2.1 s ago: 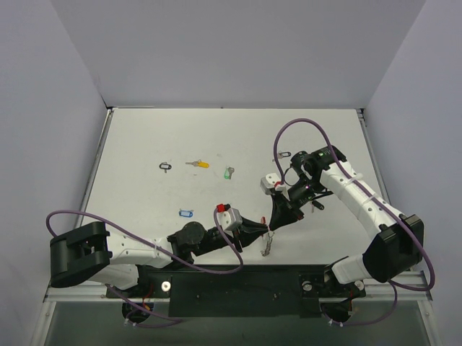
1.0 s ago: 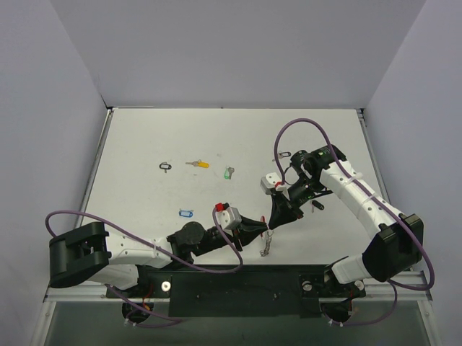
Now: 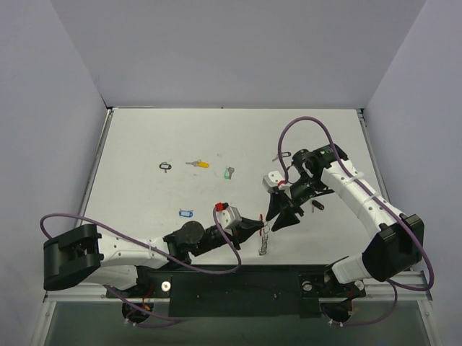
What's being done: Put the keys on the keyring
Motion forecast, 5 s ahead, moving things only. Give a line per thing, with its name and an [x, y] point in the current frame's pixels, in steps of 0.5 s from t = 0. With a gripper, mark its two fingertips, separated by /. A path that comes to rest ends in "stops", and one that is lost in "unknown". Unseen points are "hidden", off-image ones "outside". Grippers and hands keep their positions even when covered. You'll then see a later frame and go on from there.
metal keyring with red grip: [263, 235] [259, 230] [255, 225] [254, 222] [253, 223] [251, 225] [249, 223] [242, 224] [236, 228] stops
robot's left gripper: [264, 224]/[264, 224] [260, 220]/[260, 220] [257, 215]/[257, 215] [255, 213]/[255, 213] [255, 213]/[255, 213] [253, 213]/[253, 213] [250, 212]/[250, 212] [242, 217]/[242, 217] [238, 219]/[238, 219] stops
robot's right gripper: [272, 229]/[266, 220] [270, 232]/[261, 217] [266, 229]/[261, 221] [265, 230]/[260, 223] [266, 231]/[260, 223] [278, 219]/[272, 206] [311, 204]/[316, 185] [312, 198]/[321, 191] [312, 193]/[320, 190] [312, 198]/[318, 196] [311, 200]/[315, 198]

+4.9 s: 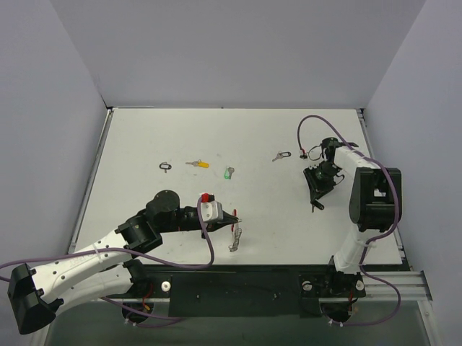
metal keyring with red grip: [235, 230] [239, 230] [240, 230] [240, 230] [236, 230] [243, 231] [254, 233] [265, 236] [270, 234] [270, 228] [271, 227]
key with solid black tag: [316, 205] [316, 205] [316, 205] [316, 205] [316, 205] [313, 207] [304, 213] [295, 218] [290, 224] [288, 230] [283, 230]
robot's left gripper: [238, 220]/[238, 220] [238, 220]/[238, 220] [238, 220]/[238, 220] [238, 220]/[238, 220] [238, 220]/[238, 220] [237, 221]/[237, 221] [243, 217]/[243, 217] [267, 222]/[267, 222] [274, 221]/[274, 221] stops
robot's right gripper: [312, 200]/[317, 198] [311, 199]/[314, 198] [311, 200]/[314, 199] [312, 200]/[314, 199] [312, 200]/[315, 199] [312, 199]/[314, 198] [307, 184]/[308, 183] [295, 208]/[294, 206] [289, 220]/[288, 218] [289, 227]/[287, 225] [285, 226]/[284, 223]

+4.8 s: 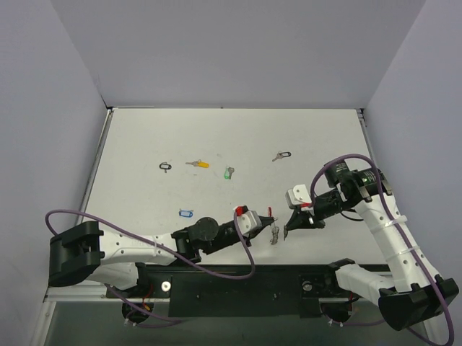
key with solid black tag: [285, 232] [280, 226] [279, 225] [278, 224] [277, 223] [276, 220] stops
robot's right gripper: [287, 229]/[286, 226] [281, 222]/[281, 220] [280, 221]/[280, 219] [279, 219]/[279, 217] [278, 217]/[278, 215] [277, 215]/[277, 213] [275, 211]/[275, 209] [275, 215]/[275, 212] stops

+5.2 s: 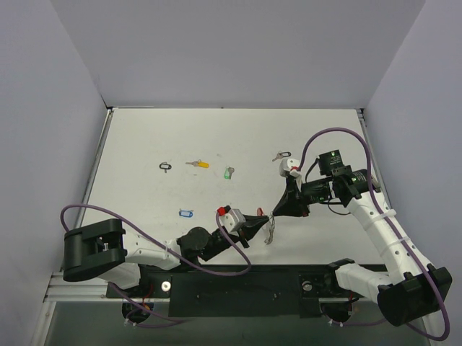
metal keyring with red grip: [266, 226] [266, 226] [266, 227] [265, 224] [266, 224] [265, 225] [264, 226] [260, 225] [258, 223] [257, 222] [254, 218]
key with solid black tag: [273, 219] [273, 220] [273, 220] [271, 219] [271, 218] [271, 216] [269, 214] [271, 212] [278, 209] [284, 209] [285, 208]
robot's left gripper: [269, 218]/[269, 218] [268, 216]/[268, 216] [268, 215]/[268, 215] [268, 215]/[268, 215] [267, 214]/[267, 214] [267, 214]/[267, 214] [265, 216]/[265, 216] [263, 215]/[263, 215] [259, 210]/[259, 210] [258, 210]/[258, 210] [255, 205]/[255, 205]
robot's right gripper: [273, 214]/[273, 212] [273, 214]/[273, 212] [273, 214]/[272, 212] [272, 213]/[272, 211] [271, 212]/[271, 210] [271, 211]/[271, 209] [270, 208]/[270, 207] [270, 206]/[270, 204] [280, 204]/[281, 202] [287, 202]/[287, 201] [287, 201]/[288, 200]

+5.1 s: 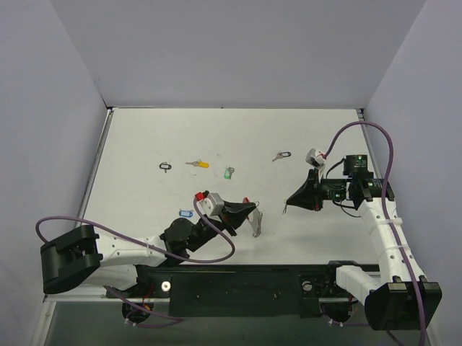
metal keyring with red grip: [254, 218] [254, 215] [255, 216] [264, 216] [267, 221] [269, 222] [271, 220] [273, 220] [271, 220] [269, 221] [267, 222]
key with solid black tag: [285, 208] [286, 209] [288, 210] [281, 218] [280, 218] [281, 217] [279, 216] [280, 216] [281, 216] [279, 214] [277, 214]
robot's left gripper: [255, 204]/[255, 204] [253, 202]/[253, 202] [255, 203]/[255, 203] [266, 206]/[266, 206] [271, 209]/[271, 209] stops
robot's right gripper: [287, 201]/[287, 200] [289, 199]/[290, 198] [288, 204]/[288, 202] [283, 213]/[283, 211] [282, 211]/[282, 209] [281, 210]/[282, 209] [280, 209]/[280, 207] [279, 210]/[279, 208] [278, 207]/[279, 206] stops

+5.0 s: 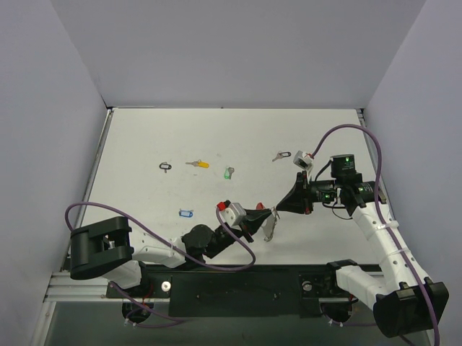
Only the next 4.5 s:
metal keyring with red grip: [267, 222] [267, 221] [268, 221] [266, 220] [267, 218] [267, 217] [264, 215] stops
key with solid black tag: [277, 214] [276, 214] [275, 214] [275, 213] [274, 213] [273, 212] [272, 210] stops
robot's left gripper: [271, 211]/[271, 211] [269, 209]/[269, 209] [269, 208]/[269, 208] [268, 207]/[268, 207] [268, 206]/[268, 206] [267, 204]/[267, 204] [265, 202]/[265, 202] stops

